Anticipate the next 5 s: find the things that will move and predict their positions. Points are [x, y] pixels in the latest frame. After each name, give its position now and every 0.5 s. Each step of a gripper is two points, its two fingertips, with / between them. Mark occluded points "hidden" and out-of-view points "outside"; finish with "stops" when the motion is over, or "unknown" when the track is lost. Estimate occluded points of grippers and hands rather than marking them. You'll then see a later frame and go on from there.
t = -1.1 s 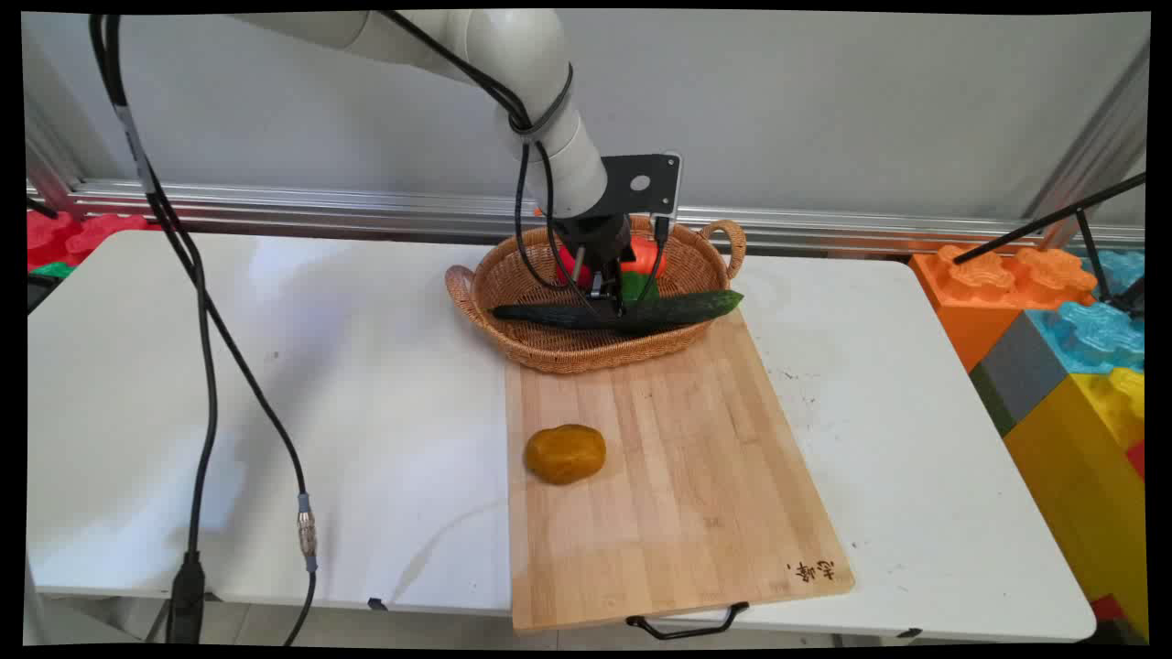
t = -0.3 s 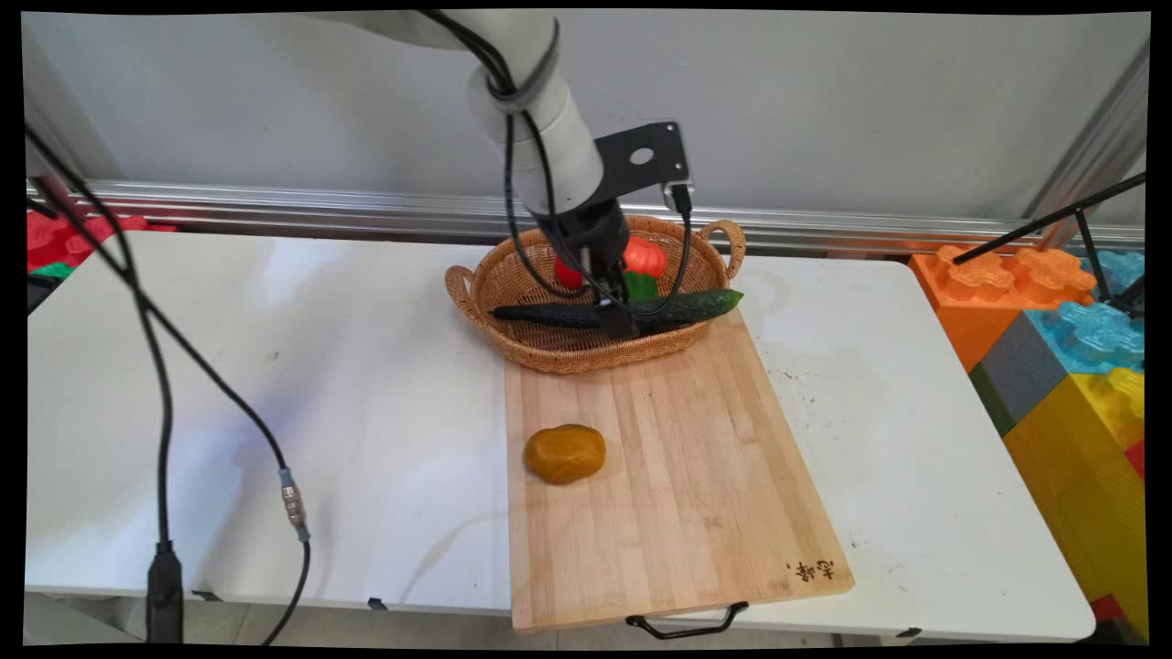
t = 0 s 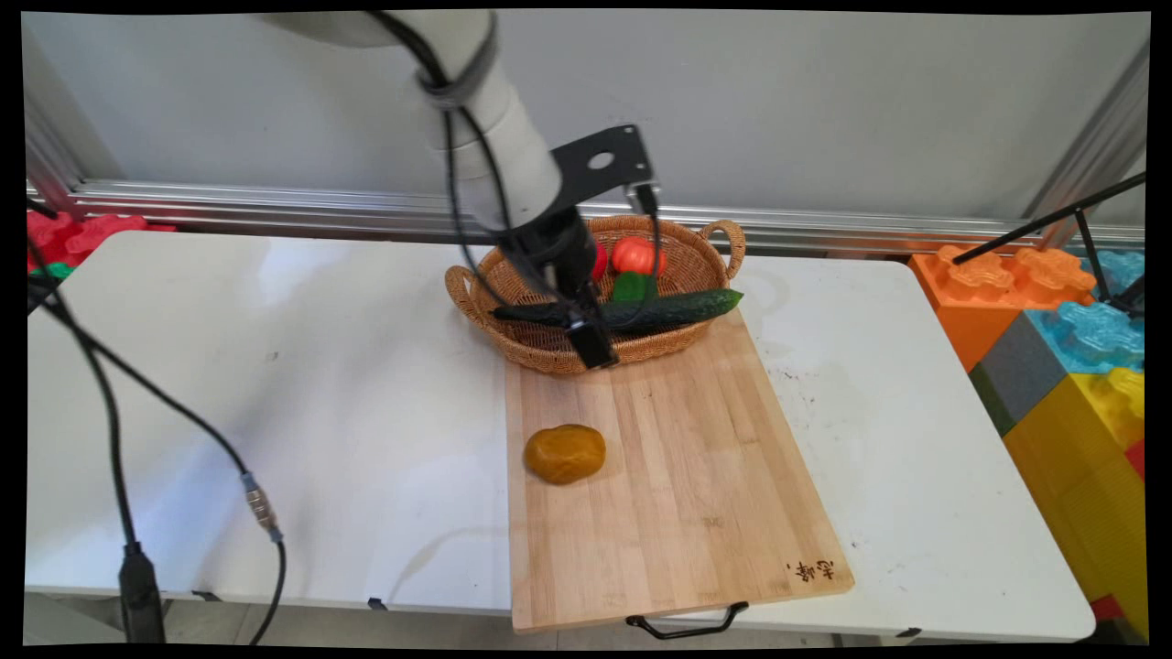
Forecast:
yellow-brown potato: [564, 454] [564, 454] [564, 454] [564, 454] [564, 454] [565, 452] [567, 449] [586, 431] [609, 371] [621, 297] [572, 251]
robot gripper: [606, 366]/[595, 298] [551, 406]/[542, 335] [520, 458]/[518, 386] [535, 471]/[529, 402] [554, 474]/[545, 406] [567, 472]/[556, 411] [572, 467]/[563, 422] [593, 450]/[582, 406] [614, 389]/[604, 348] [625, 311]/[616, 277] [581, 266]/[576, 236]

